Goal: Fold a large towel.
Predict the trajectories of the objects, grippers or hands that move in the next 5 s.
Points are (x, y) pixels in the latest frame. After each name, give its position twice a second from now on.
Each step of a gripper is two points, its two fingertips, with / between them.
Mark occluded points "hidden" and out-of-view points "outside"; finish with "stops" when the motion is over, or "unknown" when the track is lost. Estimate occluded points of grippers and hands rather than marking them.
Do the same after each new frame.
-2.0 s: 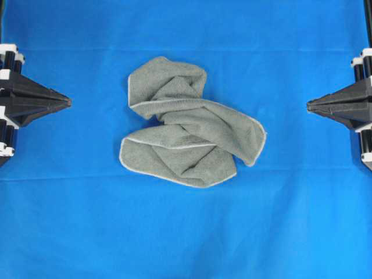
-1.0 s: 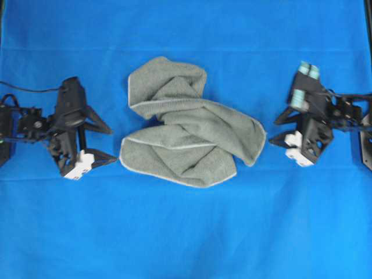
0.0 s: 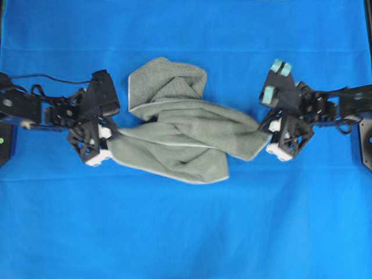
grey towel: (185, 124) (203, 90) (220, 55) (195, 40) (180, 85) (190, 158) (183, 102) (196, 75) (196, 99) (196, 103) (196, 105)
robot's left gripper: (122, 131)/(124, 135) (93, 61)/(94, 66) outside outside outside (22, 81)/(21, 89) outside outside (99, 93)/(100, 97) (103, 149)/(104, 153) (102, 138)/(111, 167)
robot's right gripper: (258, 134)/(261, 124) (286, 86)/(288, 71) outside outside outside outside/(371, 42) outside outside (303, 69)/(311, 65) (299, 128)/(306, 123) (288, 133)/(304, 119)

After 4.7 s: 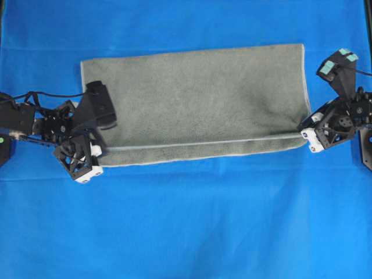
grey towel: (196, 105) (196, 105) (196, 105) (196, 105) (196, 105) (196, 105) (192, 104) (190, 94) (203, 95) (249, 110) (281, 118)
robot's left gripper: (104, 148)/(107, 157) (104, 134)/(111, 165) (103, 75)/(113, 106) (103, 51)/(115, 79) (97, 51)/(108, 72) (102, 70)/(104, 75) (93, 72)/(95, 78) (107, 126)/(108, 133) (177, 204)/(176, 212) (254, 229)/(254, 238) (311, 249)/(311, 258)
robot's right gripper: (297, 131)/(305, 125) (286, 129)/(304, 109) (293, 76)/(315, 47) (272, 63)/(289, 36) (273, 61)/(287, 35) (278, 58)/(283, 49) (290, 68)/(296, 56) (282, 14)/(290, 3) outside outside outside

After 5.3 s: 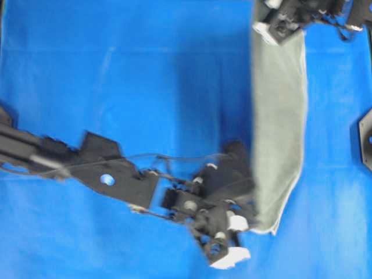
grey towel: (278, 120) (230, 126) (225, 125) (219, 125) (215, 126) (215, 126) (215, 126) (217, 121) (220, 109) (221, 121) (221, 141)
robot's left gripper: (260, 235)/(262, 242) (184, 226)/(186, 231) (177, 209)/(184, 225) (164, 196)/(172, 232) (154, 125)/(154, 167) (153, 31)/(168, 63) (162, 7)/(182, 28) (173, 10)/(188, 24) (181, 6)/(184, 10) (178, 9)/(181, 14) (175, 125)/(176, 130)
robot's right gripper: outside (200, 12)/(205, 1) (194, 19)/outside (196, 16)/outside (266, 46)/(282, 9) (276, 39)/(296, 9) (265, 35)/(283, 12) (262, 35)/(276, 16) (270, 15)/(276, 7) (276, 12)/(284, 2) (287, 108)/(291, 96)

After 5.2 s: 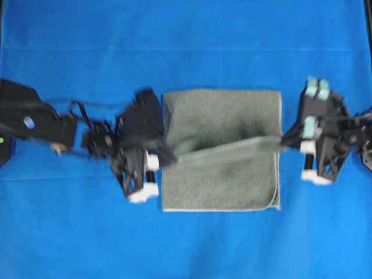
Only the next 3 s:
grey towel: (221, 150) (221, 152) (221, 155) (222, 158) stops
robot's left gripper: (175, 162)/(176, 168) (175, 211)/(176, 217) (175, 199)/(178, 221) (167, 188)/(167, 226) (133, 146)/(124, 189) (58, 111)/(48, 152) (44, 101)/(38, 139)
robot's right gripper: (283, 147)/(285, 134) (272, 190)/(272, 177) (267, 205)/(267, 175) (278, 221)/(272, 181) (337, 149)/(332, 102) (348, 118)/(350, 76) (339, 115)/(343, 75)

